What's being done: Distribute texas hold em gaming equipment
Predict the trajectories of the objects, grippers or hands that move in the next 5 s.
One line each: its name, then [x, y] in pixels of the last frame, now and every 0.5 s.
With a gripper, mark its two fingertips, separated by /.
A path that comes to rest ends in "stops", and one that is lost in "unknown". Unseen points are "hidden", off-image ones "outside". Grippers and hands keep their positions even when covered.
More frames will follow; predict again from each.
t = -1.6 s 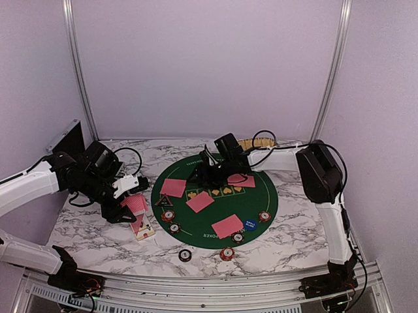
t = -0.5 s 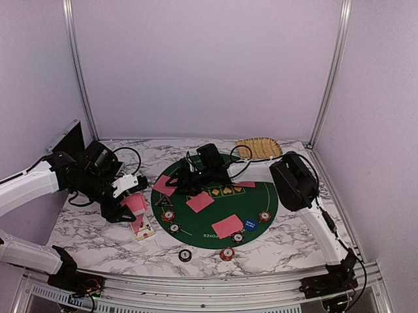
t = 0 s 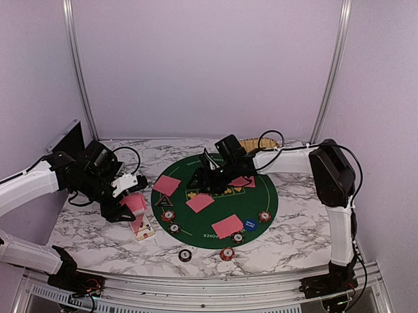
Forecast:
red-backed playing card: [200, 202] [199, 202] [199, 202] [196, 209] [191, 216] [186, 218] [184, 218] stops
robot's right gripper: [187, 188]/[201, 192] [192, 198]/[209, 196] [190, 195]/[205, 190] [190, 203]/[202, 197] [190, 216]/[200, 208] [176, 206]/[185, 200] [183, 210]/[191, 206] [184, 209]/[193, 208] [178, 208]/[191, 200] [180, 213]/[190, 205] [184, 214]/[189, 210]

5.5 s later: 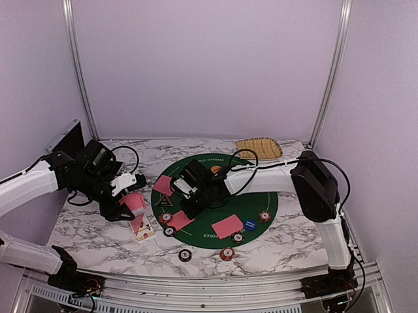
red-backed playing card: [180, 220] [180, 220] [180, 220] [180, 222] [180, 229] stops
robot's right gripper: [185, 212]/[185, 212] [181, 207]/[192, 201] [174, 212]/[186, 204] [179, 210]/[188, 203] [193, 223]/[200, 217] [185, 224]/[197, 210] [175, 240]/[183, 223] [177, 236]/[184, 224] [192, 225]/[199, 216] [184, 231]/[194, 215] [176, 239]/[183, 220]

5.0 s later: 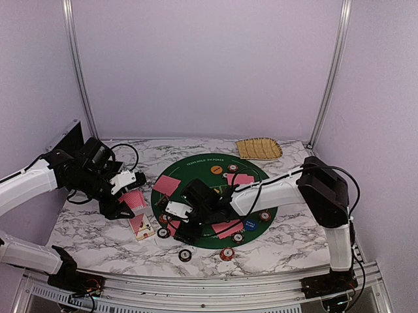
robot's right gripper: [175, 239]/[182, 220] [173, 238]/[179, 221] [180, 237]/[185, 225] [184, 235]/[188, 224] [184, 229]/[187, 220] [182, 225]/[185, 217] [182, 217]/[194, 205] [173, 221]/[184, 209] [171, 225]/[180, 212] [179, 230]/[186, 220] [185, 236]/[192, 224]

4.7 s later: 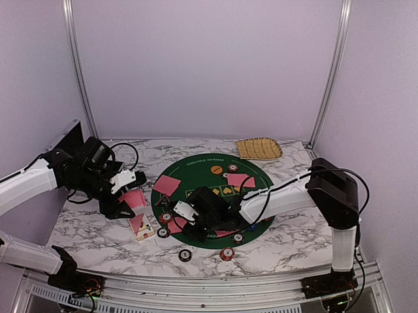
red-backed playing card: [180, 225] [180, 225] [180, 225] [177, 232] [174, 238] [176, 238] [180, 236] [180, 236] [180, 236] [178, 236] [176, 235]
robot's right gripper: [183, 233]/[188, 225] [183, 228]/[191, 214] [180, 232]/[185, 216] [181, 237]/[184, 222] [178, 247]/[181, 232] [183, 243]/[187, 232] [191, 239]/[195, 228] [190, 237]/[199, 227] [184, 243]/[194, 239] [177, 236]/[188, 237] [184, 229]/[195, 230]

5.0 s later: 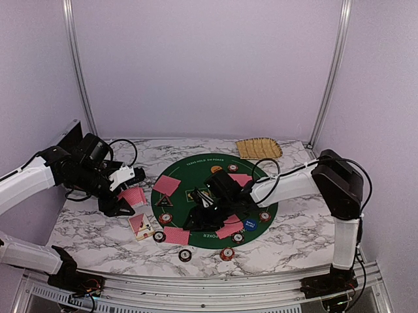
red-backed face card: [132, 196] [132, 196] [132, 196] [132, 196] [133, 197] [135, 200] [136, 198] [141, 197] [147, 198] [153, 199] [167, 192]
robot's right gripper: [184, 229]/[195, 230] [176, 227]/[186, 230] [174, 229]/[181, 234] [169, 217]/[181, 221] [151, 192]/[162, 201] [134, 197]/[144, 208] [127, 200]/[136, 210] [138, 196]/[146, 205] [146, 197]/[150, 202] [151, 199]/[151, 199] [177, 176]/[177, 176]

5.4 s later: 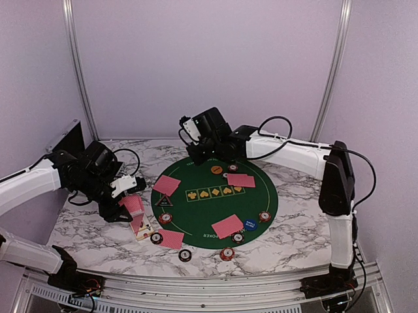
robot's right gripper: [193, 150]/[193, 150] [199, 173]/[199, 173] [201, 192]/[201, 192] [194, 201]/[200, 188] [194, 169]/[213, 155] [184, 166]/[199, 170] [152, 193]/[165, 204] [138, 195]/[149, 208] [126, 200]/[136, 213] [124, 203]/[135, 217] [128, 201]/[138, 212]

